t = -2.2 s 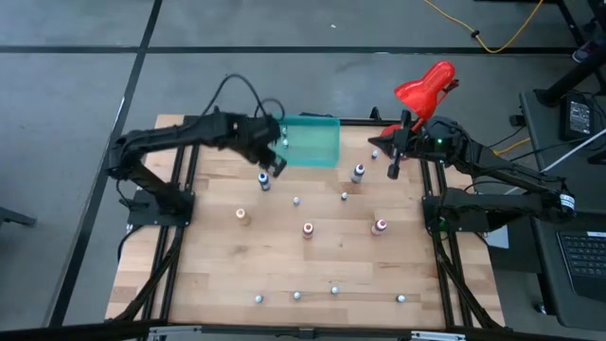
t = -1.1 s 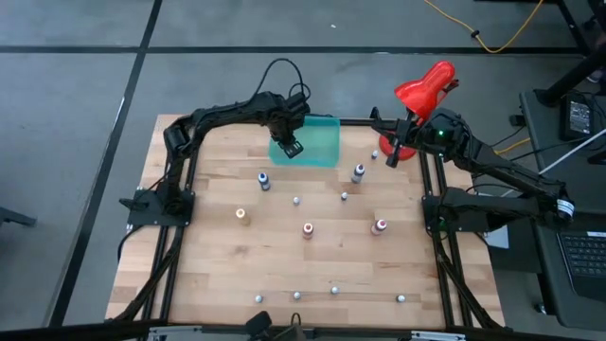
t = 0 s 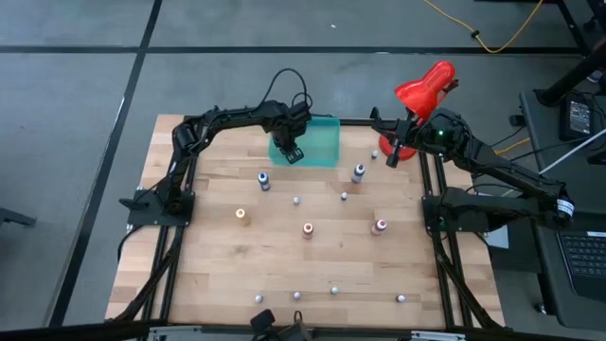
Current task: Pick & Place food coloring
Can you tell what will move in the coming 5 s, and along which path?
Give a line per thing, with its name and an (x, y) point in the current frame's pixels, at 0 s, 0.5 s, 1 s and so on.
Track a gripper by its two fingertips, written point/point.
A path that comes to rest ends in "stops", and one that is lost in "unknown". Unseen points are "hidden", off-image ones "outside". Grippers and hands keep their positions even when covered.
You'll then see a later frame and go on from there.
robot's left gripper: (288, 150)/(289, 152) (288, 148)/(291, 152) (293, 144)/(294, 151) (302, 176)/(301, 183) (300, 185)/(300, 197) (301, 191)/(300, 204) (296, 193)/(295, 205) (297, 194)/(296, 206) (297, 198)/(297, 204) (300, 187)/(300, 190) (297, 123)/(299, 126)

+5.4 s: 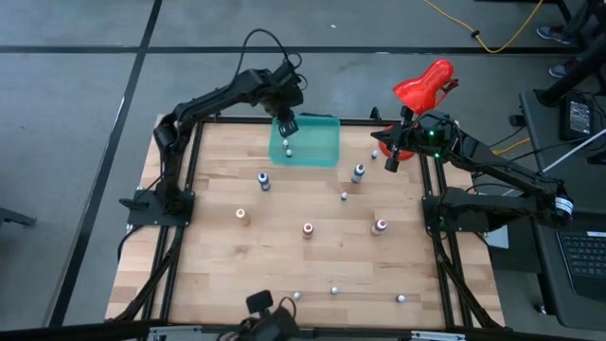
robot's left gripper: (289, 116)/(291, 119) (295, 125)/(295, 128) (294, 132)/(294, 135) (294, 132)/(294, 135) (293, 132)/(294, 136) (291, 128)/(293, 136) (291, 122)/(292, 130) (301, 132)/(302, 143) (279, 201)/(281, 214) (262, 265)/(267, 278) (249, 289)/(259, 301)

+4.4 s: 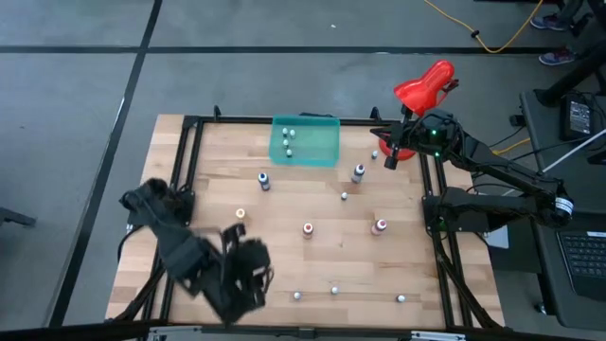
robot's left gripper: (265, 254)/(270, 268) (254, 288)/(262, 300) (234, 277)/(250, 286) (262, 284)/(275, 291) (257, 297)/(270, 304) (254, 293)/(268, 300) (255, 295)/(265, 301) (258, 296)/(263, 300) (260, 296)/(264, 299) (276, 237)/(280, 241) (276, 163)/(279, 166)
robot's right gripper: (370, 131)/(370, 131) (370, 132)/(371, 131) (369, 140)/(369, 139) stops

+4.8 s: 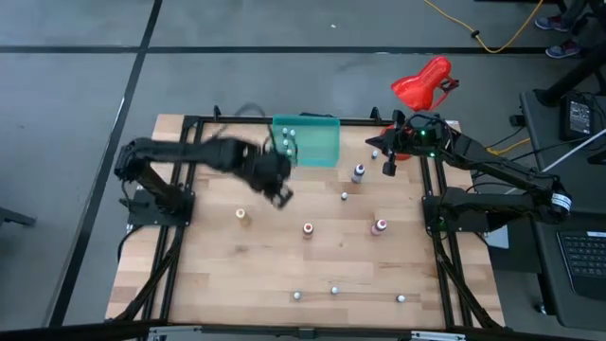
robot's left gripper: (274, 187)/(277, 190) (283, 143)/(286, 146) (286, 134)/(288, 137) (295, 136)/(296, 139) (294, 141)/(295, 145) (294, 140)/(296, 144) (291, 138)/(293, 145) (280, 122)/(284, 131) (255, 138)/(260, 147) (230, 188)/(236, 195) (230, 205)/(235, 216)

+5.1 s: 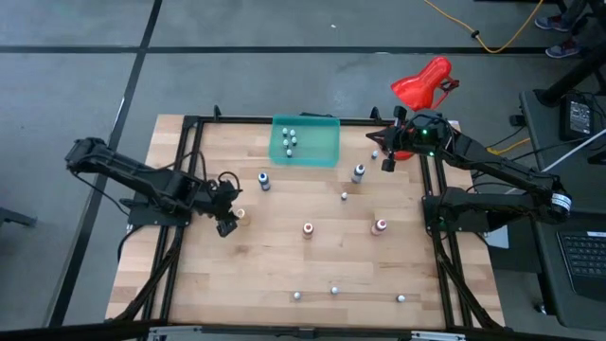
yellow food coloring bottle: (243, 217) hidden hidden (251, 217) (271, 159) (303, 128) (321, 121) (327, 124) stops
robot's left gripper: (233, 206)/(239, 218) (242, 211)/(247, 225) (246, 218)/(250, 227) (255, 218)/(257, 225) (272, 161)/(275, 168) (302, 115)/(305, 122) (326, 125)/(328, 131) (326, 124)/(329, 130) (325, 126)/(327, 132) (325, 123)/(329, 132) (315, 117)/(319, 127)

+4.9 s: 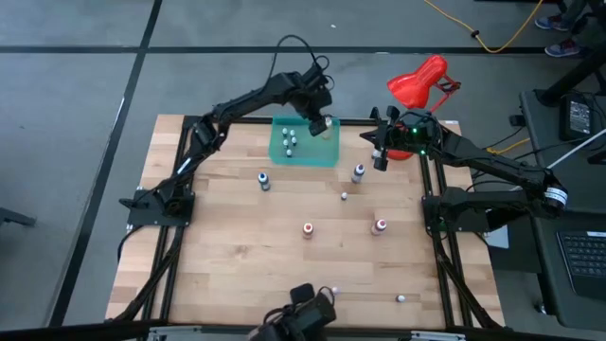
blue food coloring bottle: (264, 182) (264, 182) (264, 182) (264, 182) (264, 182) (264, 182) (271, 176) (290, 154) (312, 137) (327, 142) (327, 140)
robot's left gripper: (321, 117)/(324, 126) (286, 125)/(289, 135) (257, 151)/(261, 161) (252, 174)/(257, 187) (260, 171)/(265, 185) (265, 174)/(269, 187) (268, 177)/(271, 183) (291, 137)/(294, 144) (319, 130)/(321, 137) (330, 138)/(332, 145) (329, 137)/(331, 143)

